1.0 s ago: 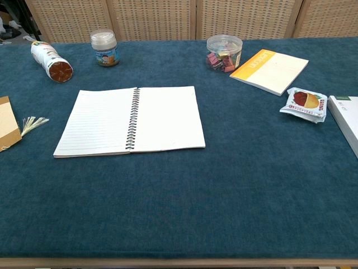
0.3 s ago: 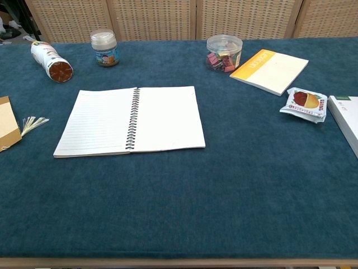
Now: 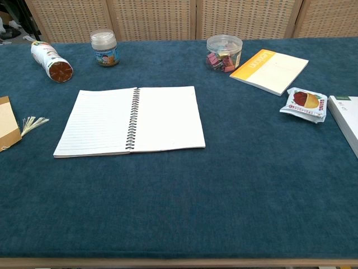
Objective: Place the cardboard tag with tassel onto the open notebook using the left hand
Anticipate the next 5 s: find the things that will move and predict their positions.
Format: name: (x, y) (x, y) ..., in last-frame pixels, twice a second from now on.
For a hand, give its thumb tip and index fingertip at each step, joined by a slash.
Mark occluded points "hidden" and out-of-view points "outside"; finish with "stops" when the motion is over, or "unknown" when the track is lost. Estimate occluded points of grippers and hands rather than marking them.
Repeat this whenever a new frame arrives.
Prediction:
cardboard tag with tassel: (4, 124) (4, 124) (4, 124) (5, 124) (5, 123) (5, 115) (6, 98) (52, 67) (123, 96) (140, 115) (152, 117)
left robot hand: outside (0, 120)/(20, 101) (0, 129)/(18, 111) (0, 131)/(23, 114) (0, 133)/(22, 119) (0, 126)/(18, 110) (0, 111)/(18, 91) (35, 86)/(72, 59) (102, 110)/(145, 87) (121, 124)/(158, 109) (136, 128)/(169, 115)

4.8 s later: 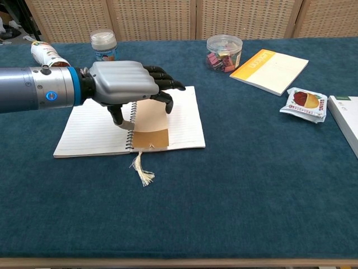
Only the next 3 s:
left robot hand: (135, 127)/(168, 113) (137, 129)/(171, 118) (137, 129)/(170, 118) (136, 128)/(169, 117) (135, 128)/(169, 115) (135, 125)/(174, 109) (135, 114)/(180, 90)

